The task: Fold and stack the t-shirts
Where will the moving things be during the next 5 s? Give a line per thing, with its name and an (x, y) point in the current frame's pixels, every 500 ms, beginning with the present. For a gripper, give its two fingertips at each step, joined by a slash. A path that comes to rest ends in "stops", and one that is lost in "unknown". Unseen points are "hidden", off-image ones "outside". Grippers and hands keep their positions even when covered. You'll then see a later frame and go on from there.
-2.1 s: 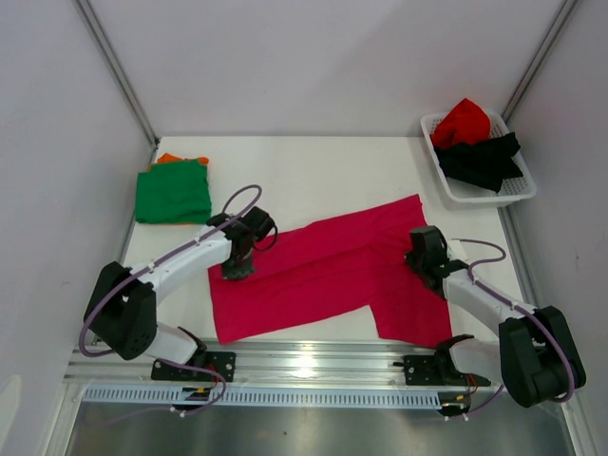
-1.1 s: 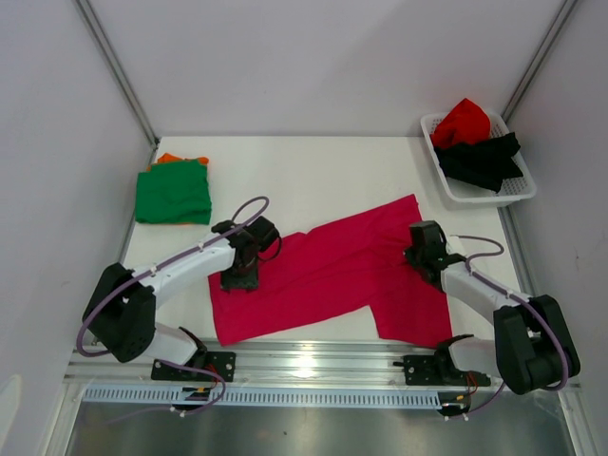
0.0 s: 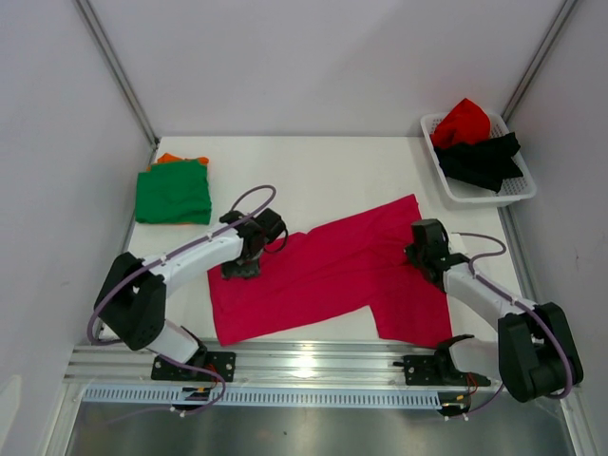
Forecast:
robot's left gripper: (228, 278)/(243, 277) (235, 276)/(249, 276) (239, 270)/(253, 270) (243, 271)/(257, 270) (244, 270)/(259, 270) (245, 270)/(259, 270) (254, 272)/(268, 272) (259, 263)/(275, 261) (262, 264)/(277, 262) (276, 258)/(291, 256) (248, 228)/(264, 222)
robot's right gripper: (412, 249)/(412, 249) (417, 251)/(417, 251) (412, 250)/(421, 265) (409, 241)/(422, 258) (391, 218)/(404, 232) (378, 197)/(391, 210) (382, 236)/(395, 250) (382, 256)/(396, 270) (395, 231)/(414, 241) (368, 210)/(388, 216) (308, 226)/(321, 229)

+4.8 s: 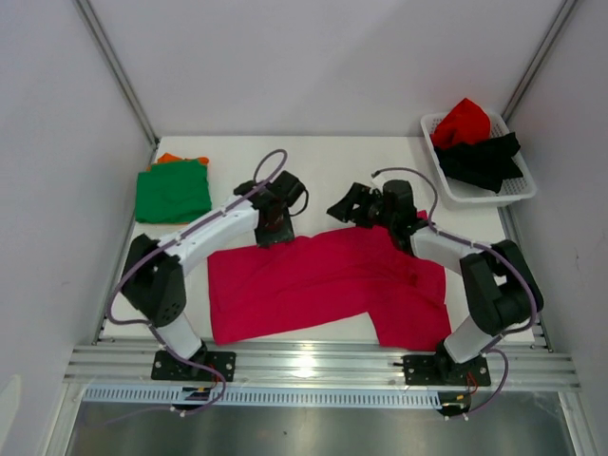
crimson t-shirt: (336, 281) (336, 281) (336, 281) (329, 270) (331, 261) (335, 254) stops
robot's left gripper: (269, 245)/(284, 242) (218, 218)/(235, 209) (211, 218)/(228, 209) (200, 217)/(218, 206) (195, 221)/(215, 208) (207, 225)/(227, 214) (221, 273)/(237, 261) (232, 261)/(247, 250) (233, 259)/(248, 248) (232, 254)/(247, 242) (230, 251)/(245, 239)
robot's right gripper: (328, 211)/(344, 215) (282, 250)/(295, 251) (270, 258)/(286, 259) (261, 235)/(278, 235) (276, 205)/(293, 208) (278, 213)/(295, 214) (293, 202)/(311, 204) (353, 239)/(374, 251) (396, 289)/(415, 308) (397, 321)/(419, 340) (394, 323)/(416, 342)

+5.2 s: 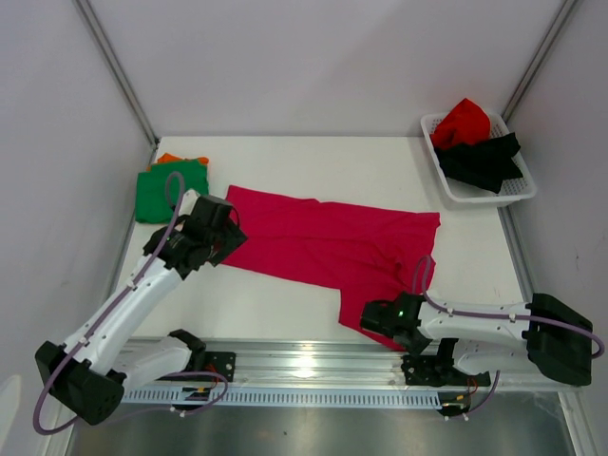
robot's left gripper: (228, 249)/(243, 236) (222, 247)/(237, 234) (218, 248)/(233, 234) (224, 252)/(239, 241) (222, 296)/(236, 284) (206, 302)/(215, 285) (212, 294)/(218, 276) (221, 287)/(227, 270) (215, 292)/(220, 274) (216, 285)/(220, 269) (216, 275)/(220, 260)
robot's right gripper: (390, 322)/(411, 342) (388, 326)/(408, 345) (392, 337)/(392, 337) (389, 318)/(389, 318) (384, 304)/(384, 304) (379, 303)/(379, 303) (377, 300)/(377, 300) (375, 298)/(375, 298) (375, 298)/(375, 298) (377, 296)/(377, 296) (381, 295)/(381, 295)

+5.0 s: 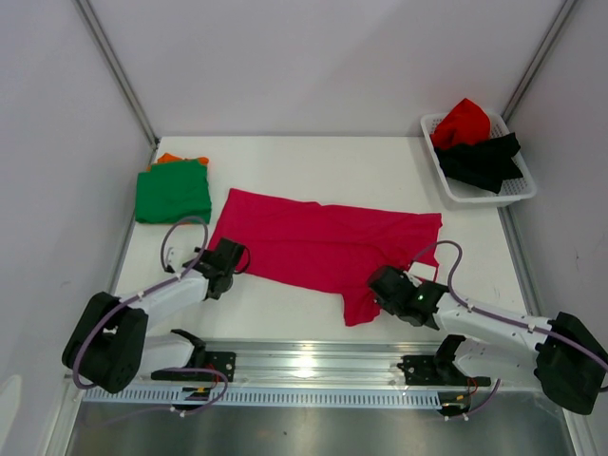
crimson t-shirt: (331, 249) (331, 249) (332, 250) (332, 250) (332, 250) (332, 250) (332, 249) (332, 244) (334, 237) (335, 234) (335, 230)
robot's left gripper: (216, 275)/(220, 260) (218, 269)/(219, 267) (214, 275)/(220, 258) (207, 285)/(213, 261) (209, 276)/(213, 252) (213, 263)/(214, 262) (217, 260)/(217, 260) (217, 252)/(217, 252) (220, 217)/(220, 217) (226, 206)/(226, 206) (231, 187)/(231, 187)
robot's right gripper: (381, 295)/(381, 295) (384, 297)/(384, 297) (389, 300)/(389, 300) (389, 300)/(389, 300) (390, 300)/(390, 300) (390, 300)/(390, 300) (392, 296)/(392, 296) (394, 259)/(394, 259) (415, 235)/(415, 235) (415, 223)/(415, 223) (417, 214)/(417, 214)

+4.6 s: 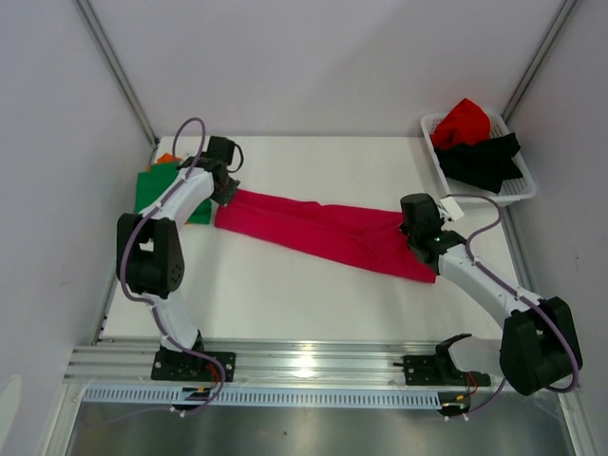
robot's left gripper: (229, 200)/(229, 200) (230, 187)/(230, 187) (230, 186)/(230, 186) (231, 187)/(231, 187) (236, 181)/(237, 181) (247, 181)/(250, 179) (244, 188)/(248, 186) (243, 190)/(247, 188) (243, 191)/(247, 189) (242, 193)/(246, 191) (244, 199)/(247, 197)
robot's right gripper: (415, 221)/(415, 221) (418, 213)/(418, 213) (417, 204)/(417, 204) (421, 206)/(421, 206) (419, 206)/(421, 208) (420, 206)/(422, 208) (411, 210)/(414, 212) (389, 217)/(392, 219) (372, 233)/(376, 234) (370, 232)/(374, 233) (382, 224)/(385, 225)

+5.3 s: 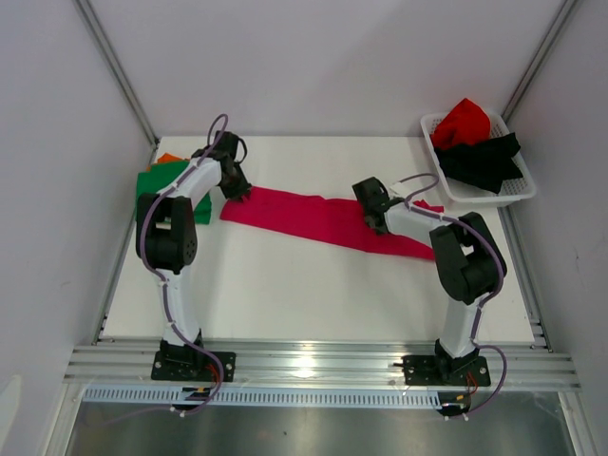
robot's right gripper: (382, 220)/(386, 221) (385, 202)/(388, 203) (392, 199)/(396, 200) (390, 212)/(394, 213) (386, 228)/(390, 229) (387, 218)/(390, 219) (393, 212)/(396, 213) (394, 212)/(397, 213) (391, 180)/(395, 181) (391, 197)/(394, 198) (390, 214)/(393, 215)

